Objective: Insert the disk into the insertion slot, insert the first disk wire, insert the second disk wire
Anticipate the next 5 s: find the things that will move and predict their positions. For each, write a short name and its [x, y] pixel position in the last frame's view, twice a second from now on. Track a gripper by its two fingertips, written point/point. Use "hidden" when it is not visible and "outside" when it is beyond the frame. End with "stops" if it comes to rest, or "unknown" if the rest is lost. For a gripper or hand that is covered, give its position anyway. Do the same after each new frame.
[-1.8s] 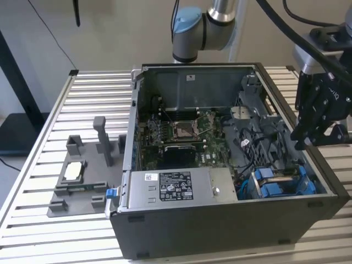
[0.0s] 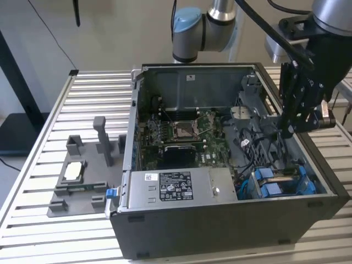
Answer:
black robot gripper: [284, 137]/[278, 125] [280, 136]/[275, 124] [276, 134]/[271, 123] [275, 137]/[270, 125] [275, 140]/[269, 128] [273, 139]/[267, 127] [271, 138]/[267, 127] [271, 139]/[266, 128] [270, 138]/[267, 131] [271, 140]/[269, 134] [272, 144]/[270, 137]

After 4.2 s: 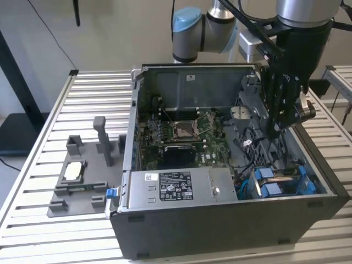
black disk cable with connector: [257, 144] [257, 144] [258, 144] [259, 145] [260, 146] [261, 147] [262, 148] stops
black robot gripper: [270, 138]/[268, 132] [271, 141]/[269, 135] [273, 145]/[271, 139] [274, 149]/[272, 143] [275, 152]/[273, 146] [277, 155]/[275, 149] [278, 158]/[276, 152] [280, 161]/[277, 155] [280, 164]/[277, 158] [279, 166]/[277, 160] [280, 168]/[277, 162]

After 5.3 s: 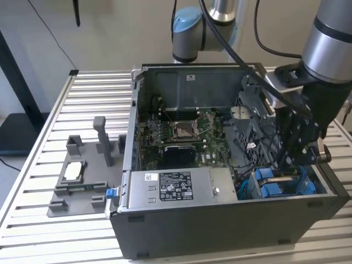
black robot gripper: [280, 169]/[278, 163] [280, 169]/[278, 163] [281, 169]/[279, 163] [281, 168]/[279, 162] [281, 166]/[279, 160] [281, 164]/[278, 158] [280, 162]/[278, 156] [278, 161]/[276, 155] [277, 160]/[275, 154] [276, 159]/[273, 153] [273, 158]/[271, 152]

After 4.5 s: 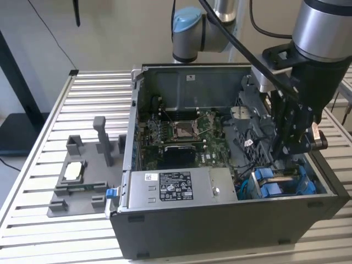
black robot gripper: [276, 159]/[273, 153] [273, 158]/[271, 152] [271, 158]/[269, 152] [269, 157]/[267, 151] [269, 155]/[266, 147] [269, 151]/[266, 141] [267, 143]/[263, 133] [267, 139]/[262, 128] stops

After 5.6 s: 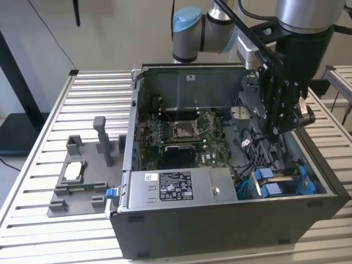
black disk cable with connector: [255, 144] [255, 144] [255, 144] [256, 145] [258, 145] [259, 146] [261, 147] [262, 148] stops
black robot gripper: [270, 140]/[266, 129] [270, 141]/[266, 131] [271, 142]/[267, 133] [271, 144]/[268, 136] [271, 146]/[269, 139] [272, 149]/[270, 143] [275, 156]/[272, 150] [277, 161]/[274, 155] [278, 164]/[276, 158] [278, 168]/[275, 161] [277, 170]/[275, 164]

